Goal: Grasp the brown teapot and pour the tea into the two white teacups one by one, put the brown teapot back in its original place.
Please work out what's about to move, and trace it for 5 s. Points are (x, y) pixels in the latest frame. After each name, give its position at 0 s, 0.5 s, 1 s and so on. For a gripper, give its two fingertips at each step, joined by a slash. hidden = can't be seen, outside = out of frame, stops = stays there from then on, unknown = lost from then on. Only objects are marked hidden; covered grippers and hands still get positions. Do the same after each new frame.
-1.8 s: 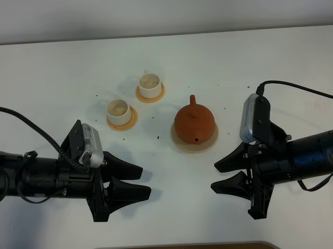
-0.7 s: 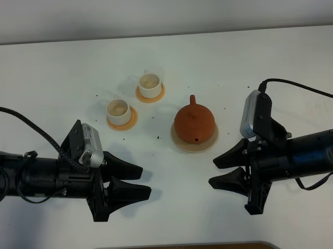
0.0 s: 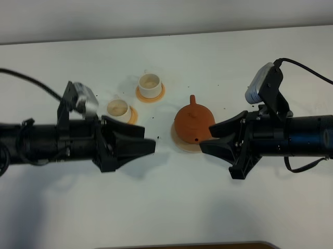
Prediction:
left gripper: (155, 146)/(145, 131) (142, 129)/(129, 114) (67, 155)/(60, 150) outside outside outside outside outside outside outside outside
right gripper: (200, 146)/(209, 129) (207, 119)/(219, 104) (212, 90)/(227, 76) (212, 87)/(227, 73) (212, 87)/(227, 73) (211, 86)/(226, 73) (210, 86)/(226, 73) (203, 72)/(219, 60) (196, 60)/(211, 47) (191, 66)/(199, 47) (183, 75)/(187, 61)

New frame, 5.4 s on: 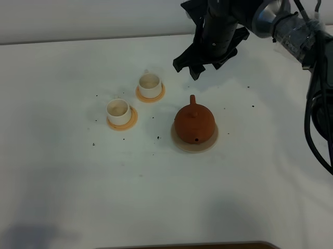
right gripper: (195, 79)/(217, 69) (183, 95)/(204, 84) (189, 103)/(209, 92) (199, 99)/(219, 89) (202, 95)/(222, 83) (203, 93)/(223, 79) (207, 96)/(226, 83) (212, 100)/(233, 87) (218, 109)/(240, 97) (226, 114)/(247, 100) (237, 112)/(257, 96)

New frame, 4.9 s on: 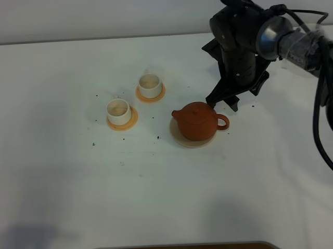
right gripper: (236, 111)/(256, 95) (242, 116)/(260, 98) (236, 116)/(253, 97) (230, 124)/(246, 106) (221, 132)/(237, 116) (222, 128)/(240, 113) (211, 113)/(231, 100) (210, 125)/(226, 111) (209, 138)/(222, 123) (213, 136)/(225, 123) (214, 142)/(224, 129)

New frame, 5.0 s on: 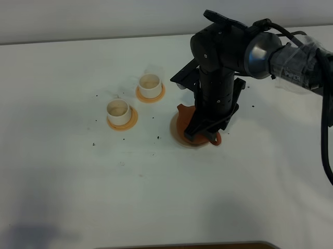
brown teapot: (197, 125) (197, 125) (197, 125) (197, 127) (195, 125) (185, 102) (178, 76) (178, 74) (180, 75) (179, 74) (178, 71)
right gripper: (214, 142)/(224, 129) (215, 140)/(223, 130) (216, 138)/(221, 132) (216, 136)/(220, 131) (213, 132)/(217, 127) (205, 112)/(208, 108) (201, 86)/(204, 82) (201, 81)/(204, 76) (202, 77)/(203, 73) (201, 73)/(202, 69) (200, 69)/(201, 65)

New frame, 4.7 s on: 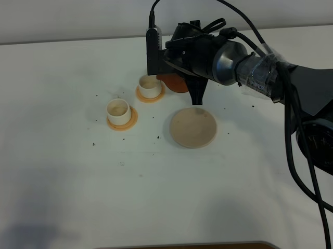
brown teapot: (179, 73) (178, 70) (177, 66) (176, 64) (176, 62) (175, 60) (175, 59) stops
right gripper: (201, 72)/(202, 67) (199, 66)/(200, 62) (198, 61)/(198, 57) (196, 58)/(197, 54) (195, 55)/(195, 50) (194, 51)/(194, 47) (193, 49)/(192, 45) (191, 47)/(191, 43) stops

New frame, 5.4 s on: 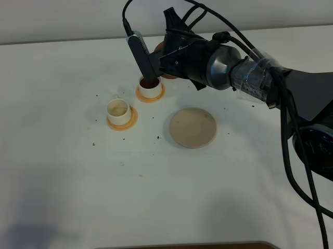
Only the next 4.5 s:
brown teapot: (173, 60) (177, 71) (166, 80) (154, 89) (136, 89) (140, 93) hidden hidden (143, 89) (141, 87)
right gripper: (191, 52)/(191, 48) (199, 71)/(200, 66) (189, 83)/(191, 79) (178, 95)/(181, 91) (161, 91)/(162, 87) (164, 91)/(164, 87) (164, 89)/(164, 85) (163, 87)/(163, 83) (163, 85)/(163, 81) (160, 80)/(159, 76)

